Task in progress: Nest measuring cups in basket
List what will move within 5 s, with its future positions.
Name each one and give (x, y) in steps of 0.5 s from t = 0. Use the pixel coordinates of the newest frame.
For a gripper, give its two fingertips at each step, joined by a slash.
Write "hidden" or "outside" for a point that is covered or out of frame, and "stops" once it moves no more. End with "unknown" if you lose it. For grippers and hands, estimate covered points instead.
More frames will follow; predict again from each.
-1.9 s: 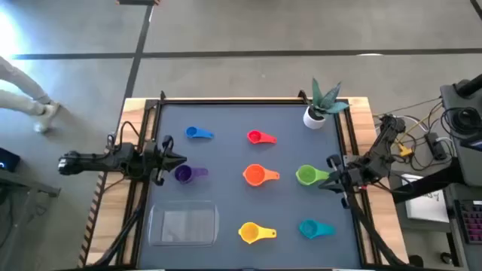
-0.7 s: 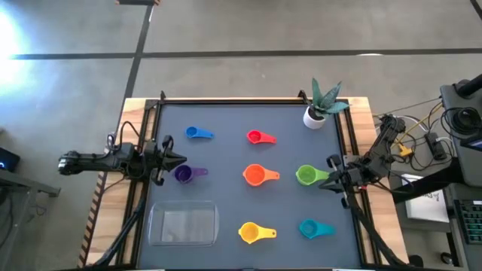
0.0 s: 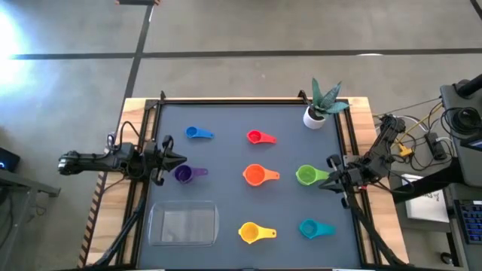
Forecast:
robot's right gripper: (317, 189)/(317, 189) (317, 189)/(317, 189) (317, 189)/(317, 189) (317, 189)/(317, 189) (317, 189)/(317, 189) (317, 189)/(317, 189) (318, 189)/(318, 189) (322, 181)/(321, 181) (319, 173)/(319, 173) (311, 195)/(310, 187) (305, 190)/(305, 180)

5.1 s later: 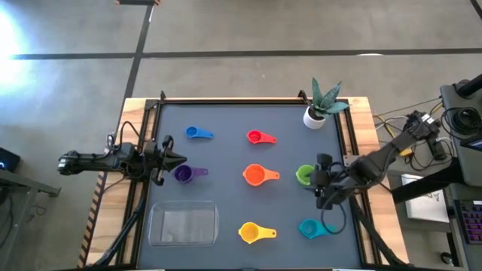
green measuring cup: (312, 175) (312, 175) (312, 175) (311, 175) (310, 175) (307, 174) (301, 172) (282, 162) (267, 163) (258, 169) (258, 170)
robot's right gripper: (306, 188)/(306, 177) (324, 180)/(326, 168) (324, 179)/(325, 163) (319, 180)/(322, 164) (316, 184)/(316, 169) (312, 177)/(312, 171) (311, 174)/(311, 174) (292, 155)/(292, 155) (269, 161)/(269, 161) (268, 165)/(268, 165) (269, 169)/(269, 163)

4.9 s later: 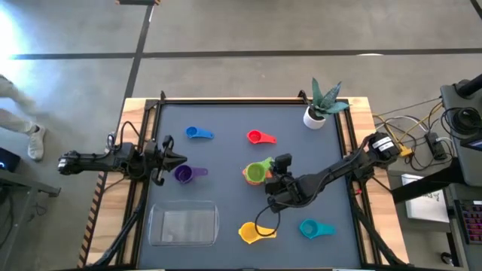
purple measuring cup: (189, 174) (189, 174) (189, 174) (189, 174) (189, 174) (189, 174) (189, 174) (186, 173) (185, 175) (187, 180) (188, 185)
robot's left gripper: (187, 159)/(187, 159) (187, 159)/(187, 159) (187, 159)/(187, 159) (187, 160)/(187, 160) (178, 151)/(178, 151) (195, 149)/(195, 151) (197, 156)/(199, 170) (194, 162)/(196, 176) (195, 162)/(197, 176) (196, 167)/(196, 173) (199, 169)/(199, 169)
robot's right gripper: (270, 168)/(270, 163) (272, 176)/(273, 167) (285, 177)/(285, 167) (285, 182)/(285, 172) (290, 193)/(288, 183) (289, 190)/(288, 180) stops

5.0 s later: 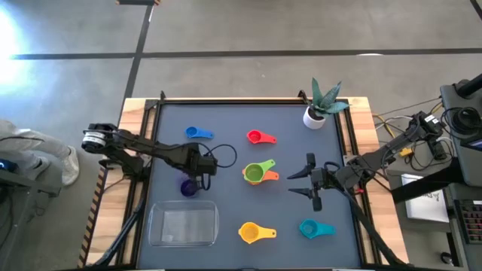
purple measuring cup: (188, 185) (185, 187) (185, 187) (186, 186) hidden (248, 171) (250, 170) stops
robot's left gripper: (199, 169)/(199, 169) (189, 162)/(191, 169) (182, 176)/(187, 186) (186, 180)/(186, 183) (219, 164)/(219, 164) (253, 162)/(253, 162) (258, 164)/(257, 166) (254, 153)/(252, 163) (249, 144)/(250, 153) (238, 151)/(240, 159) (238, 152)/(240, 161)
robot's right gripper: (289, 189)/(288, 179) (289, 189)/(288, 179) (289, 189)/(288, 179) (289, 189)/(288, 179) (289, 189)/(288, 179) (291, 176)/(292, 166) (292, 176)/(293, 166) (291, 177)/(292, 167) (292, 180)/(293, 171) (289, 175)/(290, 166) (286, 180)/(287, 171)

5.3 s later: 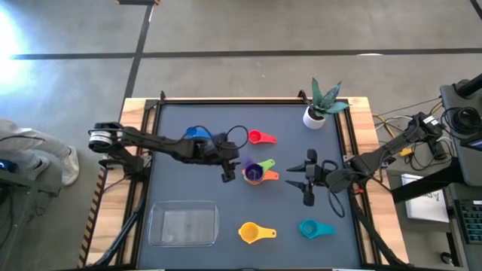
robot's left gripper: (239, 155)/(241, 163) (238, 153)/(241, 160) (244, 151)/(247, 157) (247, 147)/(249, 153) (249, 145)/(251, 151) (249, 144)/(251, 150) (254, 143)/(256, 149) (241, 141)/(243, 147) (240, 150)/(242, 156) (253, 146)/(255, 152) (265, 150)/(266, 156)
robot's right gripper: (285, 180)/(287, 171) (280, 180)/(281, 175) (277, 179)/(277, 178) (273, 190)/(273, 189) (269, 188)/(269, 188) (270, 180)/(270, 180) (269, 173)/(269, 173) (270, 174)/(270, 173) (270, 171)/(270, 170) (270, 167)/(270, 166) (270, 167)/(270, 166)

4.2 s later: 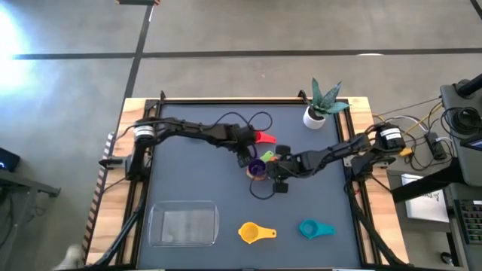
yellow measuring cup: (255, 233) (255, 233) (255, 233) (255, 233) (255, 233) (255, 233) (255, 233) (255, 233) (255, 233) (256, 231) (262, 212)
robot's left gripper: (246, 146)/(248, 152) (261, 148)/(262, 154) (265, 152)/(266, 159) (253, 137)/(255, 144) (242, 151)/(243, 159) (249, 164)/(249, 173) (255, 166)/(255, 175) stops
robot's right gripper: (270, 168)/(270, 168) (270, 167)/(270, 166) (270, 167)/(270, 166) (286, 174)/(286, 173) (295, 197)/(295, 196) (272, 221)/(272, 219) (269, 234)/(267, 223) (265, 240)/(264, 223) (264, 244)/(264, 226) (265, 235)/(265, 227) (272, 220)/(272, 213)

